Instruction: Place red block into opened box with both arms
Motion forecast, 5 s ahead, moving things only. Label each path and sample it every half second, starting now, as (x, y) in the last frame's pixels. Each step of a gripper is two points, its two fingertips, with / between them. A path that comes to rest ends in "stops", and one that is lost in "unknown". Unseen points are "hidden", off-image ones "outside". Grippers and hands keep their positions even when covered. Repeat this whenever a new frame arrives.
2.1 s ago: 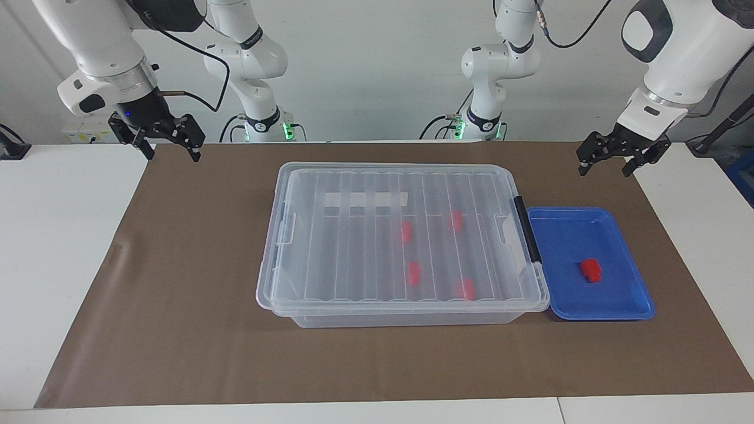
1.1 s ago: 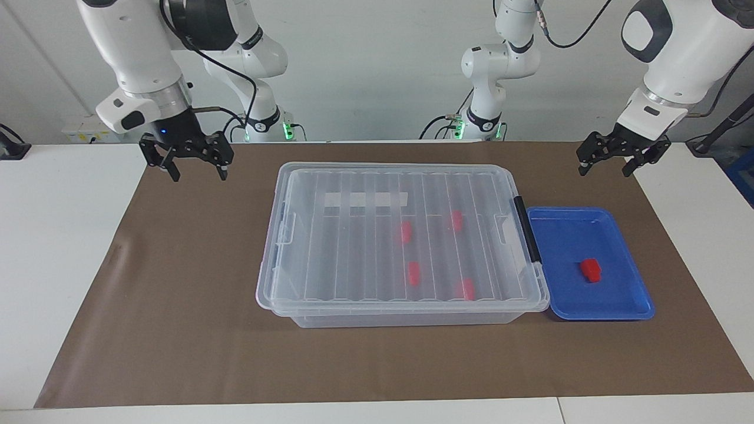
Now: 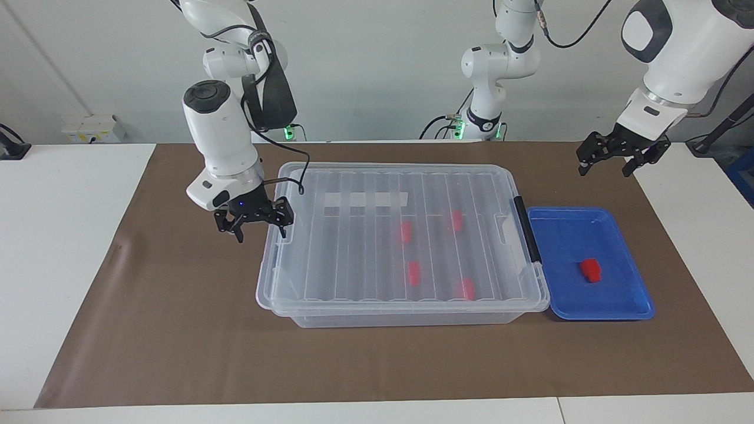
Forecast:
clear plastic box lid: (401, 234) (400, 234) (394, 234) (372, 234) (351, 234) (332, 234) (314, 234) (303, 233) stops
red block: (590, 270) (590, 270) (590, 270) (590, 270) (590, 270) (590, 270) (592, 270) (594, 271) (603, 258) (583, 238) (539, 226)
robot's left gripper: (585, 172)/(625, 173) (585, 173)/(625, 173) (588, 181)/(629, 180) (605, 207)/(643, 204) (587, 239)/(621, 235) (576, 264)/(607, 259) (581, 269)/(610, 264) (589, 270)/(600, 268) (594, 260)/(605, 258) (589, 229)/(601, 226) (526, 222)/(538, 218)
robot's right gripper: (243, 239)/(282, 236) (245, 245)/(284, 241) (231, 247)/(270, 244) (210, 245)/(249, 245) (188, 242)/(228, 243) (166, 238)/(207, 240) (148, 237)/(190, 240) (136, 235)/(179, 238) (133, 224)/(177, 228) (128, 177)/(173, 182) (137, 158)/(180, 163)

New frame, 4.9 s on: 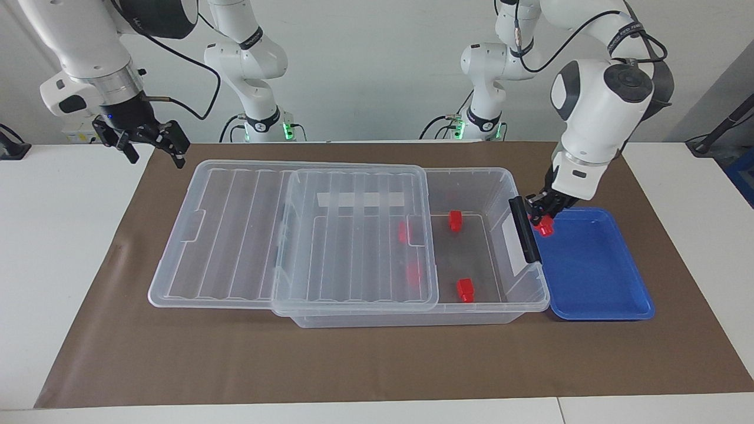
red block: (544, 225) (517, 231) (499, 242) (483, 252) (472, 260) (468, 264) stops
robot's left gripper: (536, 223)/(548, 219) (508, 229)/(520, 225) (490, 240)/(501, 237) (472, 254)/(483, 250) (464, 262)/(475, 258) (460, 264)/(471, 261) (454, 264)/(478, 257) (458, 258)/(486, 245) (473, 241)/(500, 224) (530, 214)/(563, 199) (598, 185)/(638, 177)
robot's right gripper: (137, 160)/(180, 165) (137, 158)/(180, 163) (137, 158)/(180, 163) (137, 158)/(180, 163) (137, 158)/(180, 163) (137, 158)/(180, 163) (142, 159)/(185, 163) (142, 159)/(185, 163) (143, 159)/(185, 163) (143, 159)/(185, 163) (154, 177)/(165, 178)

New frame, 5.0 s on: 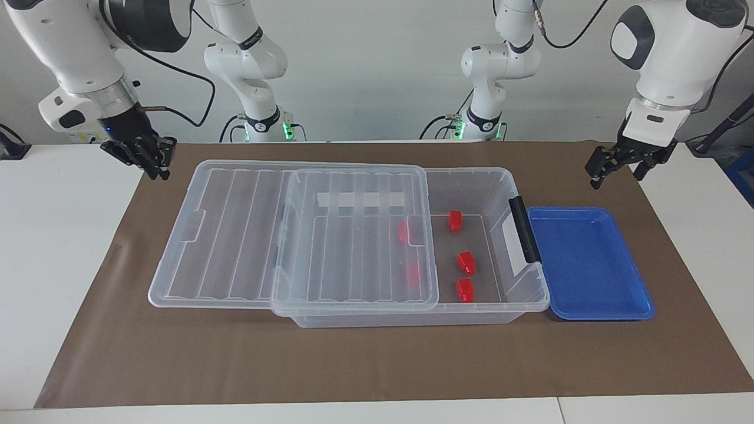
clear plastic box lid: (300, 233) (300, 233) (301, 233) (317, 234) (347, 234) (375, 234) (389, 234) (402, 236) stops
robot's left gripper: (597, 186)/(637, 177) (606, 173)/(646, 166) (604, 165)/(644, 160) (608, 165)/(648, 158) (610, 163)/(650, 157) (605, 164)/(645, 158) (605, 160)/(645, 154) (595, 158)/(633, 154) (577, 159)/(614, 156) stops
robot's right gripper: (155, 176)/(167, 176) (145, 216)/(146, 216) (159, 243)/(160, 243) (182, 249)/(182, 248) (215, 249)/(215, 249) (242, 249)/(243, 249) (255, 247)/(255, 247) (267, 245)/(267, 245) (259, 246)/(268, 245) (184, 223)/(226, 222) (150, 167)/(193, 169)

